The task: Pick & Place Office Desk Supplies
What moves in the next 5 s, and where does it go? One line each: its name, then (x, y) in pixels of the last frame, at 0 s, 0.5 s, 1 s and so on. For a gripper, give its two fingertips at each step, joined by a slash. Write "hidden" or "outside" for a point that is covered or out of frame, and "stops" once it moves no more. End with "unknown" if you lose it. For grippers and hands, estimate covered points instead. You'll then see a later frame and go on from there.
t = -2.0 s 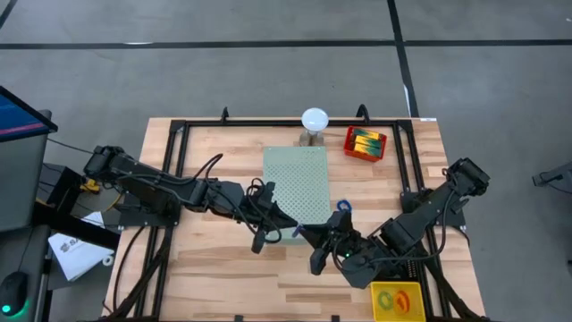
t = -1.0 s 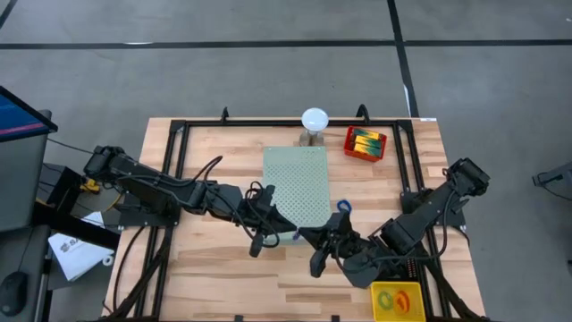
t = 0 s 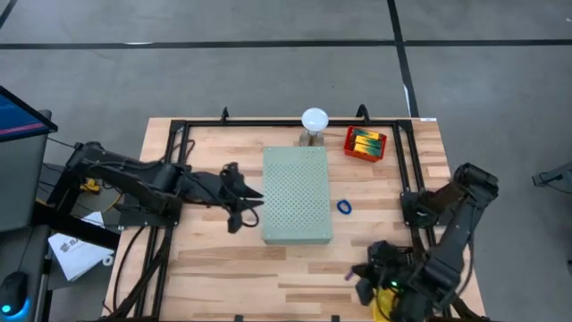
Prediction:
purple ring: (349, 275) (370, 294) (386, 309) hidden (385, 308) stops
robot's left gripper: (265, 198)/(266, 203) (248, 200)/(249, 204) (252, 213)/(253, 217) (252, 213)/(253, 217) (252, 213)/(253, 216) (254, 212)/(255, 216) (255, 209)/(256, 213) stops
robot's right gripper: (350, 266)/(350, 266) (389, 305)/(389, 305) (396, 302)/(396, 302) (385, 296)/(393, 291) (360, 237)/(369, 235) (356, 211)/(364, 212) (351, 206)/(358, 208) (349, 207)/(357, 209) (346, 210)/(353, 211) (352, 210)/(353, 210) (357, 207)/(357, 207)

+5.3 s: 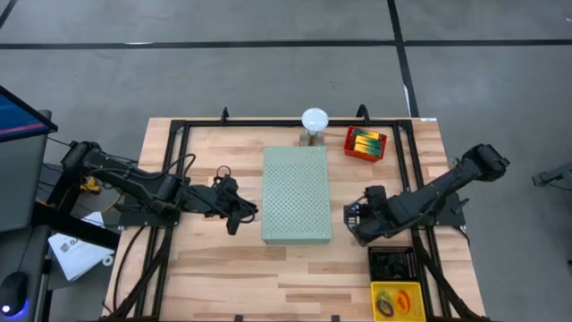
blue ring: (353, 219) (365, 256) hidden hidden hidden hidden (399, 292) stops
robot's left gripper: (256, 207)/(258, 210) (256, 207)/(258, 211) (255, 213)/(256, 216) (255, 215)/(256, 219) (255, 217)/(256, 221) stops
robot's right gripper: (361, 209)/(361, 209) (370, 253)/(370, 253) (397, 301)/(397, 301) (405, 307)/(405, 306) (400, 297)/(410, 292) (391, 258)/(400, 256) (402, 248)/(413, 245) (405, 251)/(414, 249) (406, 251)/(415, 248) (407, 250)/(415, 248) (405, 251)/(410, 249)

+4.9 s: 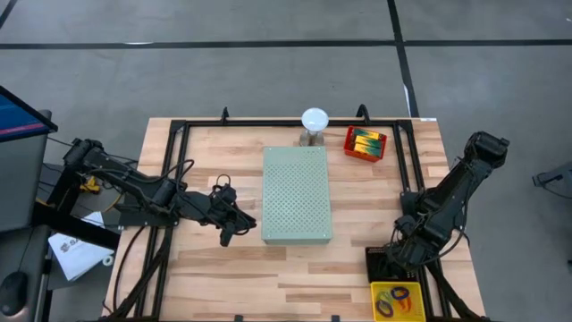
black mesh basket: (391, 264) (388, 264) (384, 257) (379, 248) (374, 242) (369, 246) (363, 249) (353, 236) (340, 202) (324, 179) (304, 163)
robot's right gripper: (405, 252)/(412, 250) (403, 248)/(404, 248) (401, 235)/(401, 234) (398, 229)/(398, 229) (395, 228)/(395, 228) (393, 233)/(393, 233) (386, 237)/(386, 237) (371, 223)/(372, 223) (361, 190)/(361, 190) (344, 165)/(344, 165) (323, 149)/(323, 149)

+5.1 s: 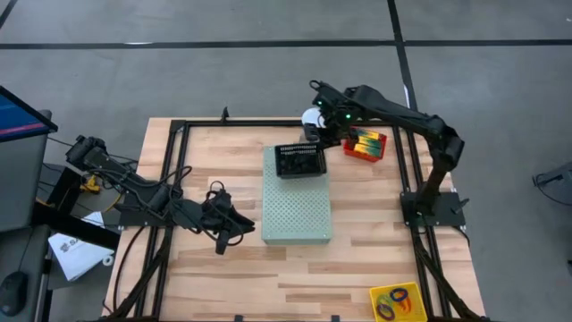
robot's right gripper: (320, 149)/(321, 149) (314, 146)/(314, 146) (315, 146)/(315, 146) (314, 145)/(315, 145) (312, 145)/(316, 145) (316, 139)/(320, 139) (318, 136)/(322, 136) (312, 133)/(312, 133) (315, 136)/(315, 136) (315, 138)/(315, 138) (347, 125)/(352, 124)

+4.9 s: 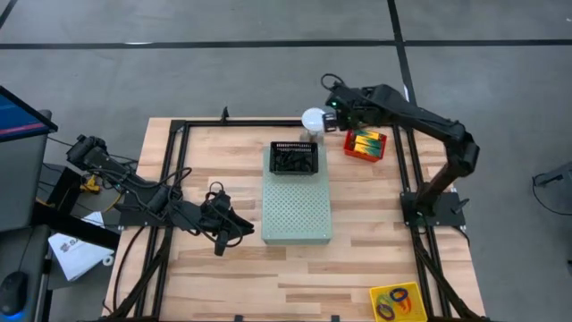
red basket with yellow-green items: (365, 144) (365, 144) (365, 144) (365, 144) (365, 144) (364, 145) (364, 147) (369, 146) (378, 144) (372, 156) (368, 166)
robot's right gripper: (342, 123)/(345, 123) (367, 143)/(374, 145) (380, 150)/(386, 155) (383, 150)/(387, 155) (383, 158)/(386, 163) (382, 157)/(385, 162) (375, 160)/(378, 165) (377, 164)/(378, 165) (382, 164)/(382, 164) (377, 174)/(377, 174) (380, 182)/(380, 182)

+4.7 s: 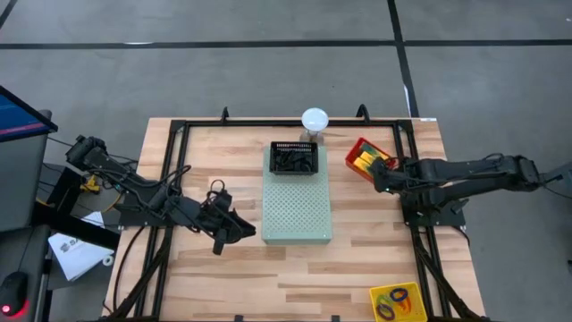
red basket with yellow-green items: (370, 160) (366, 171) (361, 182) (350, 202) (335, 222) (318, 226) (306, 221) (301, 213) stops
robot's left gripper: (255, 229)/(255, 233) (254, 232)/(254, 235) (253, 235)/(253, 239) (251, 243)/(249, 250) (248, 244)/(243, 257) stops
robot's right gripper: (379, 179)/(379, 179) (378, 187)/(378, 187) (377, 196)/(377, 196) (371, 209)/(371, 209) (359, 223)/(359, 223) (341, 218)/(341, 218) (326, 215)/(326, 215) (323, 207)/(323, 207) (320, 204)/(320, 204) (317, 201)/(319, 199) (318, 187)/(321, 185)

